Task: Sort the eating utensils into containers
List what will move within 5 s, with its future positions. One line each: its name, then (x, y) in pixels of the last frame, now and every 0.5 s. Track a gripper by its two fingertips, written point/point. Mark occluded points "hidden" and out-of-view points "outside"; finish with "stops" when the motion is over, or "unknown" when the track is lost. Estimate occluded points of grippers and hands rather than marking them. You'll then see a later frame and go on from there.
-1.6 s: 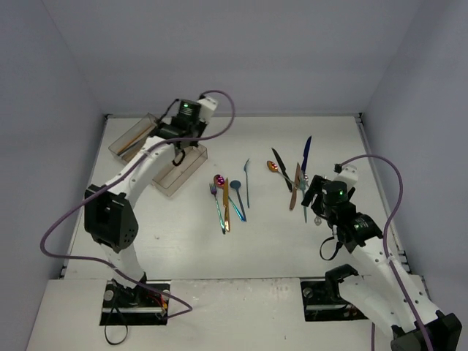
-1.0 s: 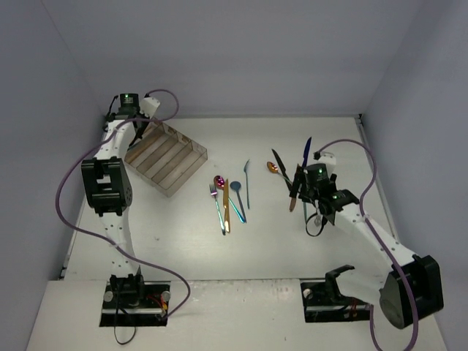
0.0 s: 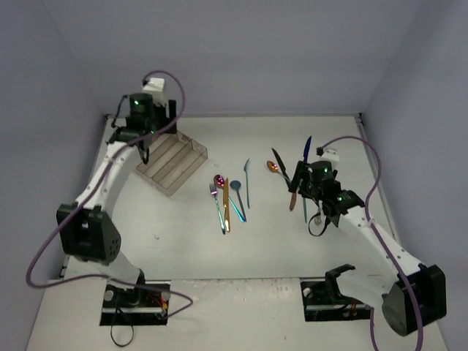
iridescent fork: (217, 208) (217, 208) (217, 208) (212, 202) (195, 184) hidden hidden hidden (153, 151) stops
robot's left gripper: (154, 120)/(173, 122) (199, 182)/(217, 183) (205, 197)/(216, 197) (212, 196)/(212, 196) (196, 160)/(196, 160) (148, 128)/(148, 128) (157, 137)/(157, 137) (159, 140)/(159, 140) (148, 133)/(161, 137) (216, 146)/(231, 150) (237, 168)/(251, 171)
robot's right gripper: (294, 183)/(311, 187) (297, 190)/(314, 194) (296, 192)/(313, 197) stops

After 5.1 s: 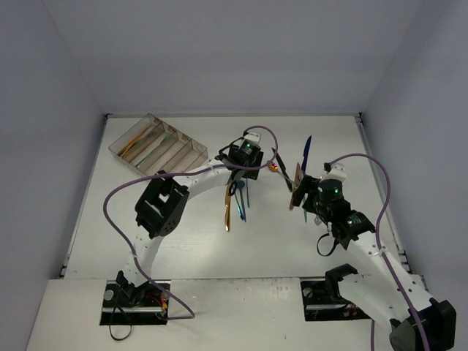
blue fork: (247, 182) (249, 183) (248, 178) (223, 163) (165, 141) (154, 144) (157, 152) (157, 152) hidden hidden hidden
blue round spoon: (241, 199) (241, 199) (224, 195) (205, 191) stops
robot's left gripper: (238, 168)/(251, 172) (243, 173)/(251, 175) (252, 176)/(252, 176) (242, 136)/(242, 136) (168, 132)/(168, 132) (158, 140)/(158, 140) (151, 134)/(160, 137) (156, 114)/(172, 115) (166, 167)/(186, 171) (168, 169)/(188, 174) (169, 169)/(189, 174)
robot's right gripper: (295, 195)/(312, 199) (294, 197)/(310, 201) (294, 196)/(311, 201) (294, 197)/(311, 202) (293, 200)/(309, 205) (292, 203)/(309, 207) (295, 199)/(311, 204) (310, 186)/(323, 191) (321, 186)/(329, 191) (321, 192)/(326, 195) (323, 193)/(324, 194)

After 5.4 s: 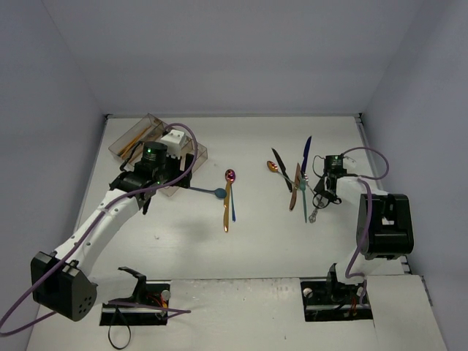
ornate silver fork: (322, 198) (323, 197) (309, 180) (286, 165) (269, 171) (260, 169) hidden hidden (145, 141) hidden hidden
robot's left gripper: (170, 170)/(189, 175) (169, 170)/(189, 175) (184, 171)/(202, 177) (242, 172)/(257, 179) (265, 180)/(276, 187) (262, 185)/(262, 185) (196, 155)/(196, 155) (151, 143)/(151, 143) (144, 147)/(144, 147) (142, 148)/(147, 151) (140, 124)/(156, 128)
robot's right gripper: (321, 194)/(325, 197) (324, 196)/(324, 196) (320, 189)/(320, 189) (285, 156)/(285, 156) (270, 164)/(270, 164) (267, 162)/(271, 163) (276, 167)/(287, 168) (289, 175)/(301, 177) (289, 179)/(300, 181) (293, 179)/(304, 182) (303, 183)/(312, 186)

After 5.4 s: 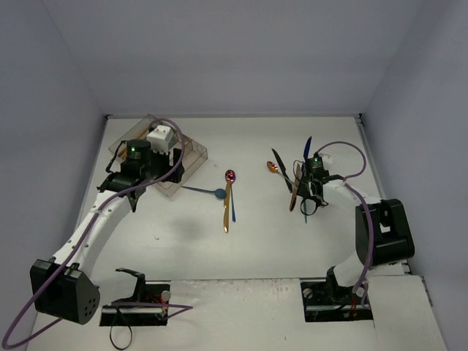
teal fork: (304, 200) (303, 198) (302, 184) (291, 181) (279, 179) (243, 168) (191, 154) (150, 147) (150, 151) hidden (152, 151)
robot's left gripper: (165, 164)/(182, 168) (169, 179)/(187, 183) (197, 178)/(213, 184) (250, 177)/(266, 185) (272, 184)/(281, 189) (264, 186)/(264, 186) (176, 151)/(176, 151) (146, 144)/(146, 144) (141, 146)/(148, 151) (181, 133)/(191, 145) (202, 180)/(207, 193)
robot's right gripper: (303, 194)/(310, 196) (306, 191)/(306, 191) (304, 173)/(304, 173) (281, 169)/(281, 169) (280, 169)/(280, 169) (276, 168)/(285, 172) (286, 168)/(298, 172) (288, 174)/(300, 178) (288, 176)/(300, 180) (288, 178)/(300, 181) (290, 186)/(302, 189)

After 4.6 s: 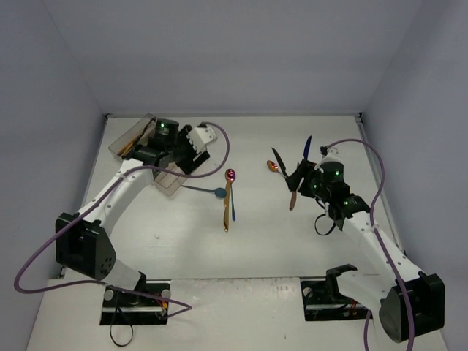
blue round spoon: (205, 191) (205, 191) (205, 191) (206, 190) (209, 190) (192, 155) (164, 156) stops
robot's left gripper: (191, 150)/(199, 163) (204, 182)/(208, 195) (209, 184)/(212, 197) (214, 189)/(215, 194) (218, 192)/(218, 192) (190, 143)/(191, 143) (169, 150)/(169, 150) (166, 145)/(175, 149) (223, 164)/(234, 166) (230, 189)/(235, 190) (233, 192)/(238, 193)
robot's right gripper: (289, 181)/(300, 184) (290, 188)/(301, 191) (289, 190)/(301, 194) (289, 193)/(301, 196) (289, 194)/(301, 197) stops

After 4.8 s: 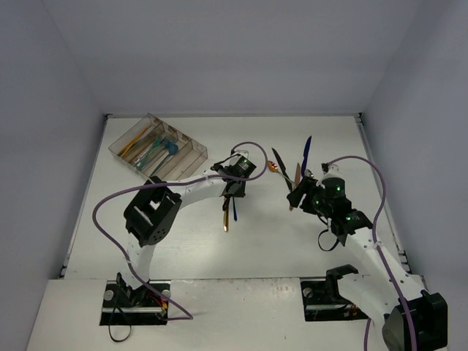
iridescent spoon: (233, 194) (232, 194) (231, 193) (228, 183) (224, 167) (211, 151) (179, 152) (167, 158) (169, 161) stops
robot's left gripper: (232, 192)/(237, 192) (232, 192)/(236, 192) (228, 191)/(232, 191) (234, 185)/(234, 185) (237, 186)/(237, 186) (211, 146)/(211, 146) (167, 144)/(167, 144) (170, 151)/(172, 153) (161, 123)/(176, 129) (169, 162)/(188, 165) (166, 167)/(185, 171)
robot's right gripper: (289, 197)/(302, 201) (289, 197)/(302, 201) (289, 197)/(302, 201) (289, 198)/(302, 202) (290, 198)/(303, 201) (291, 198)/(303, 201) (290, 200)/(302, 204) (290, 198)/(302, 201) (301, 179)/(314, 183) (312, 179)/(322, 182) (311, 181)/(318, 182)

